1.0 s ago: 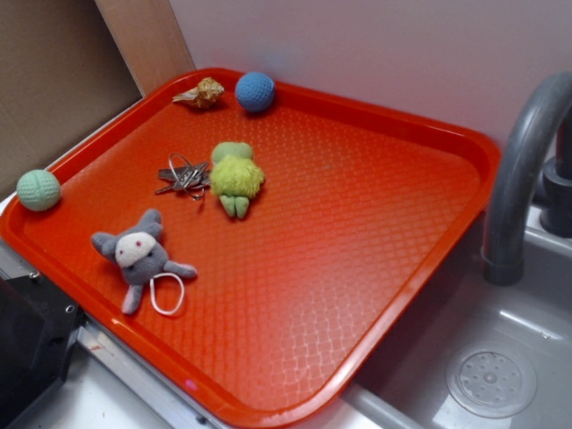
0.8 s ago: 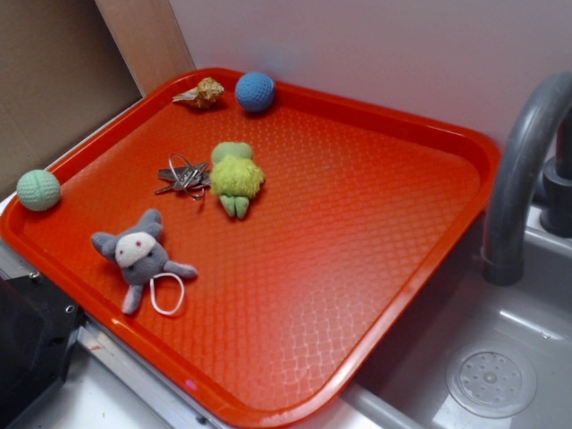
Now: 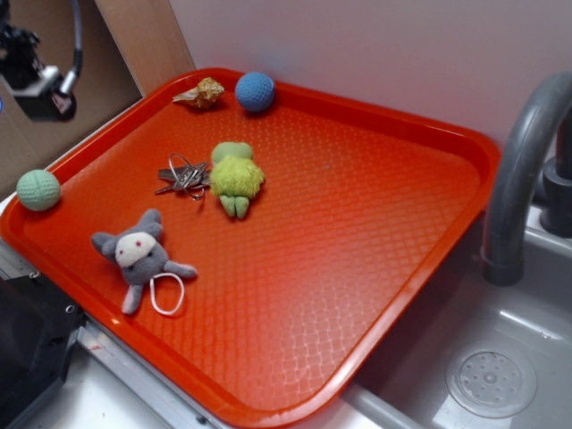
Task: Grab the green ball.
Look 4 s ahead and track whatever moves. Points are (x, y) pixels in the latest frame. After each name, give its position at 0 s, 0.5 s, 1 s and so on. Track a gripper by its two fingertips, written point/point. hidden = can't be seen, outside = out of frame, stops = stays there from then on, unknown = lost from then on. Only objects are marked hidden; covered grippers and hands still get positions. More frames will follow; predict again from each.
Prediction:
green ball: (38, 190) (38, 190) (38, 190) (36, 192) (33, 195) (20, 205) (5, 205) (16, 126) (49, 55)
robot's right gripper: outside/(54, 106) (6, 149)/(66, 148) (27, 153)/(77, 153) (19, 161)/(68, 168) (23, 173)/(53, 178) (21, 184)/(39, 189) (12, 179)/(26, 182) (25, 105)/(40, 107) (65, 28)/(80, 28)

